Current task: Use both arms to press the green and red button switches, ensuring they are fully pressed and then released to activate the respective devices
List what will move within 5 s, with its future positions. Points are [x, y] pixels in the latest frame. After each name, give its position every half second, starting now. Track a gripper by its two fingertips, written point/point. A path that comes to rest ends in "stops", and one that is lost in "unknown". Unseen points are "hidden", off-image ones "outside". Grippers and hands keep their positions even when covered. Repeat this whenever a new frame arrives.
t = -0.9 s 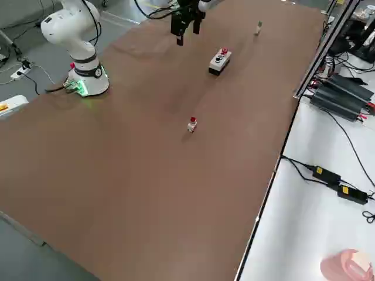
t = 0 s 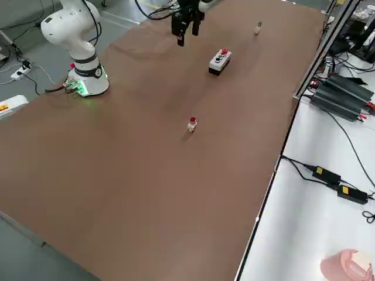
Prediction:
robot's left gripper: outside outside [269, 1]/[270, 1] [264, 13]/[264, 13] [260, 18]/[260, 18] [260, 20]/[260, 20] stops
robot's right gripper: [182, 46]/[194, 36] [197, 63]/[200, 61] [201, 94]/[201, 93] [195, 107]/[195, 107] [196, 116]/[196, 116] [198, 117]/[198, 117] [199, 118]/[199, 118] [198, 119]/[198, 119] [198, 122]/[198, 122] stops

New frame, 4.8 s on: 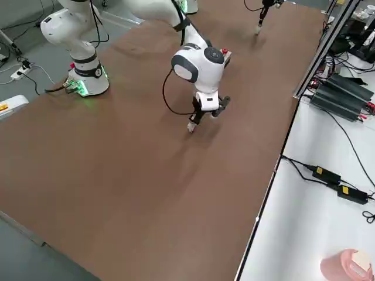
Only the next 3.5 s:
robot's left gripper: [260, 23]/[260, 23] [261, 23]/[261, 23] [261, 22]/[261, 22] [265, 16]/[265, 16] outside outside outside outside
robot's right gripper: [197, 122]/[197, 122] [197, 123]/[197, 123] [199, 124]/[199, 124] [197, 119]/[197, 119] [196, 117]/[201, 111] [188, 94]/[200, 83] [184, 71]/[197, 60] [179, 57]/[192, 45]

